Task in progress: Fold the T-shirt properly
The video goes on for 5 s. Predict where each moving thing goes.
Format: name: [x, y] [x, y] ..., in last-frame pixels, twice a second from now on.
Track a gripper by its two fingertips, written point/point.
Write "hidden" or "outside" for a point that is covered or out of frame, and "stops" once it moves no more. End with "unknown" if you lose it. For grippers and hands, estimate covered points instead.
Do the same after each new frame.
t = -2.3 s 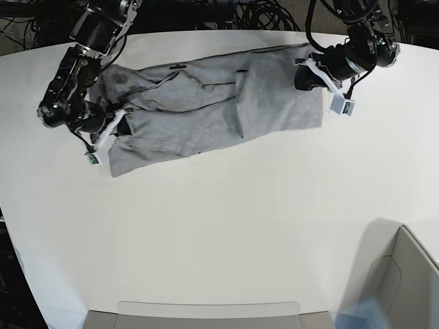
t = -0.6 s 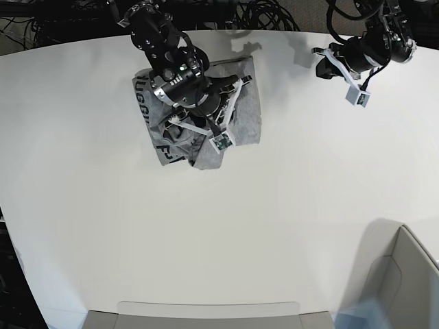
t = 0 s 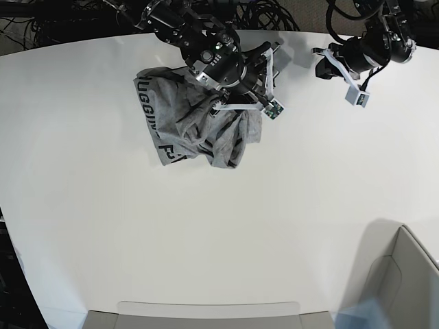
grey T-shirt with black lettering: [200, 112] [200, 112] [200, 112] [201, 111] [203, 109] [204, 108] [204, 108] [204, 108] [204, 108] [204, 108] [211, 117]
robot's left gripper: [316, 68]/[316, 68] [315, 68]/[315, 68] [315, 72]/[314, 72] [315, 73]/[314, 73] [312, 63]/[312, 63] [313, 86]/[313, 86] [314, 91]/[313, 90] [313, 91]/[313, 91] [295, 113]/[294, 113] [212, 76]/[212, 75] [233, 72]/[232, 71]
robot's right gripper: [263, 92]/[250, 103] [211, 151]/[211, 151] [165, 150]/[165, 150] [226, 56]/[226, 57] [221, 104]/[221, 104] [183, 141]/[183, 141] [238, 170]/[238, 171] [227, 173]/[227, 174] [141, 124]/[141, 124] [113, 104]/[113, 104] [158, 93]/[157, 93]

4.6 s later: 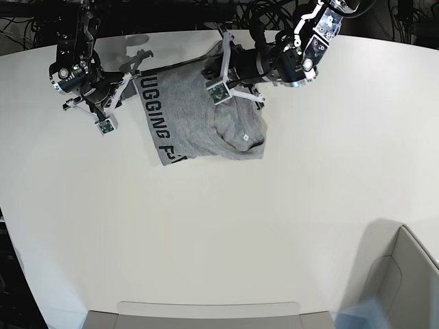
grey T-shirt with black lettering: [204, 108] [213, 119] [197, 136] [197, 136] [209, 142] [241, 159] [262, 165] [268, 165] [295, 169] [319, 172] [319, 172]
robot's left gripper: [209, 66]/[209, 66] [241, 85]/[241, 84] [228, 148]/[228, 148] [213, 151]/[213, 151] [190, 98]/[189, 97] [243, 116]/[243, 115] [286, 139]/[286, 138] [261, 156]/[261, 155] [290, 154]/[289, 154] [335, 181]/[334, 181] [355, 105]/[354, 105]
robot's right gripper: [114, 104]/[114, 104] [172, 88]/[172, 88] [180, 77]/[179, 77] [99, 118]/[99, 118] [85, 106]/[85, 106] [86, 100]/[86, 100] [87, 101]/[87, 101] [86, 98]/[86, 98] [86, 96]/[86, 96] [90, 123]/[90, 123] [103, 74]/[102, 74]

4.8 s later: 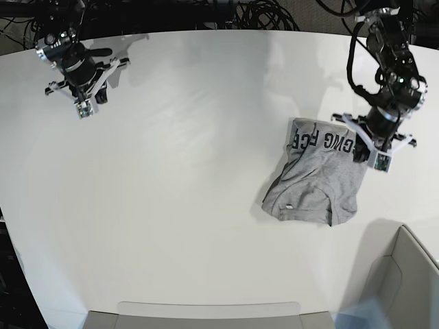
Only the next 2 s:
robot's left gripper: [349, 151]/[349, 151] [344, 57]/[344, 57] outside outside outside
robot's right gripper: [100, 100]/[100, 100] [118, 46]/[118, 46] outside outside outside

